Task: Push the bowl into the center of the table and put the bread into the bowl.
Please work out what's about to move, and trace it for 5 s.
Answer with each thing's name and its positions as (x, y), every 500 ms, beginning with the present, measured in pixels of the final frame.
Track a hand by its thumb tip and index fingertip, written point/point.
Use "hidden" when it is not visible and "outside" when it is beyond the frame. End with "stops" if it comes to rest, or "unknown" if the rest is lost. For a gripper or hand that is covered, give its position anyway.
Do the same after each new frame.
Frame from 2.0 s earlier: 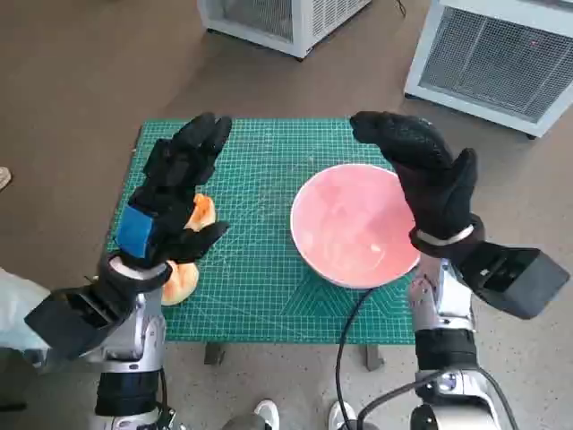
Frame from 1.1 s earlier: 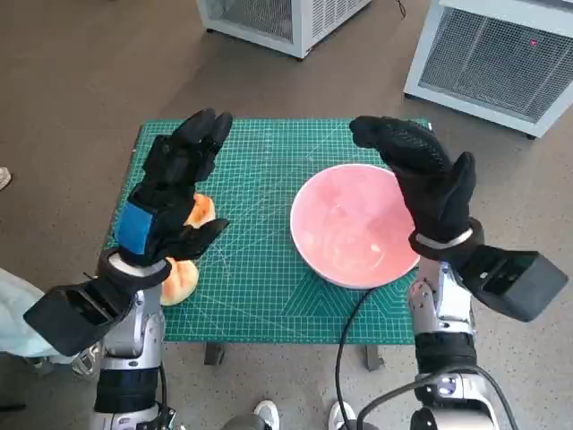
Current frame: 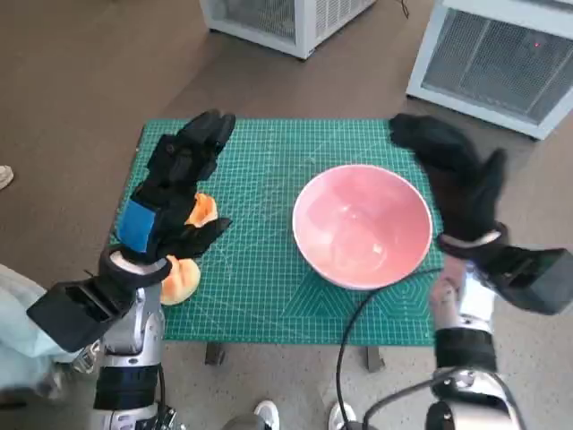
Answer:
pink bowl: (359, 226) (359, 226) (359, 226) (359, 226) (359, 226) (340, 231) (312, 230) (298, 232) (287, 233) stops
hand on the left: (228, 220)/(231, 117) (228, 220)/(231, 116) (228, 220)/(231, 117) (224, 222)/(227, 118) (220, 227)/(222, 122) (207, 235)/(207, 128) (198, 238)/(192, 133) (193, 240)/(184, 135) (189, 240)/(177, 137) (192, 236)/(181, 134) (201, 226)/(194, 124)
hand on the right: (500, 151)/(394, 121) (538, 145)/(450, 116) (527, 154)/(457, 138) (502, 170)/(452, 160) (474, 185)/(432, 175) (454, 175)/(411, 165) (427, 162)/(385, 155) (412, 157)/(370, 151) (402, 148)/(359, 143) (413, 123)/(366, 118) (430, 103)/(365, 90)

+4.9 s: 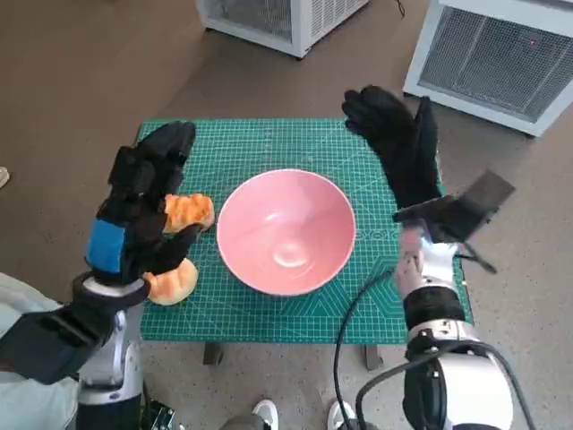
long bread roll: (182, 213) (182, 213) (182, 213) (182, 213) (182, 213) (182, 213) (182, 213) (182, 213) (182, 213) (180, 210) (178, 193)
hand on the left: (199, 228)/(191, 126) (212, 218)/(208, 114) (217, 217)/(218, 105) (182, 196)/(180, 101) (157, 191)/(147, 111) (168, 207)/(166, 136) (179, 223)/(185, 161) (185, 230)/(195, 176) (187, 231)/(200, 185) (186, 228)/(201, 188) (183, 214)/(202, 173)
hand on the right: (425, 99)/(368, 89) (449, 115)/(354, 93) (454, 129)/(349, 102) (456, 133)/(346, 105) (449, 135)/(342, 108) (449, 134)/(342, 109) (449, 133)/(341, 109) (450, 134)/(343, 110) (453, 136)/(345, 112) stops

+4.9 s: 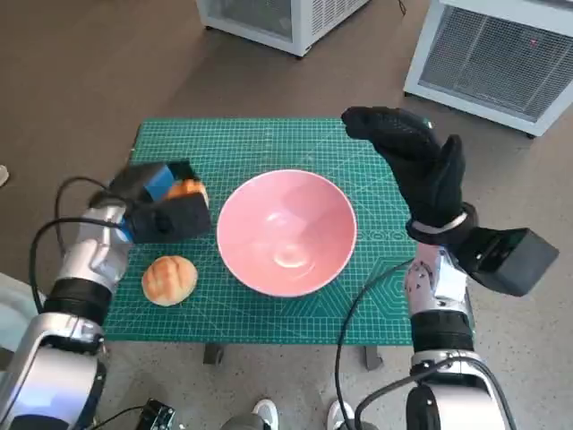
long bread roll: (174, 197) (196, 176) (232, 182) (275, 225) (287, 240) (293, 237) (298, 238) stops
hand on the left: (179, 217)/(197, 177) (200, 201)/(222, 154) (233, 208)/(262, 161) (270, 250)/(307, 209) (272, 271)/(315, 218) (253, 278)/(297, 203) (204, 295)/(239, 203) (162, 317)/(194, 219) (153, 329)/(189, 234) (159, 325)/(196, 243) (166, 314)/(200, 252)
hand on the right: (454, 138)/(346, 113) (453, 139)/(346, 114) (452, 140)/(345, 116) (452, 144)/(345, 120) (456, 147)/(348, 122) (456, 148)/(349, 123) (455, 150)/(348, 125) (452, 149)/(346, 125) (449, 147)/(343, 126) stops

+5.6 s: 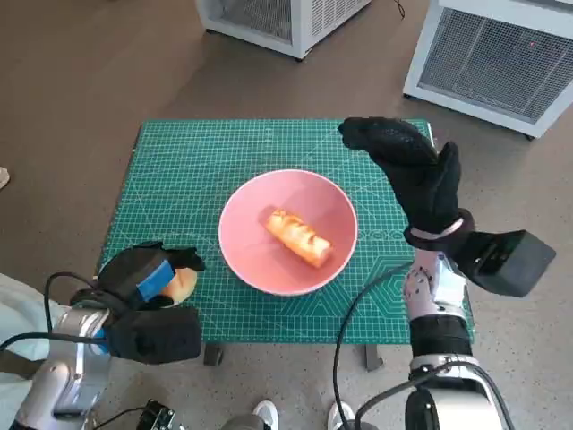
round bread bun: (170, 279) (163, 271) (158, 230) (202, 211) (246, 192) (269, 213) (272, 263) (280, 262) stops
hand on the left: (171, 301)/(202, 266) (165, 289)/(192, 261) (163, 254)/(189, 223) (202, 238)/(232, 211) (241, 221)/(275, 199) (265, 232)/(303, 201) (266, 249)/(312, 174) (259, 232)/(279, 128) (233, 208)/(215, 100) (218, 199)/(205, 93) (209, 194)/(200, 90)
hand on the right: (450, 144)/(344, 124) (450, 146)/(344, 125) (452, 147)/(345, 125) (455, 150)/(347, 128) (457, 153)/(350, 130) (460, 157)/(353, 132) (464, 156)/(357, 130) (466, 152)/(357, 126) (466, 140)/(355, 114) (465, 128)/(351, 100) (465, 121)/(349, 91)

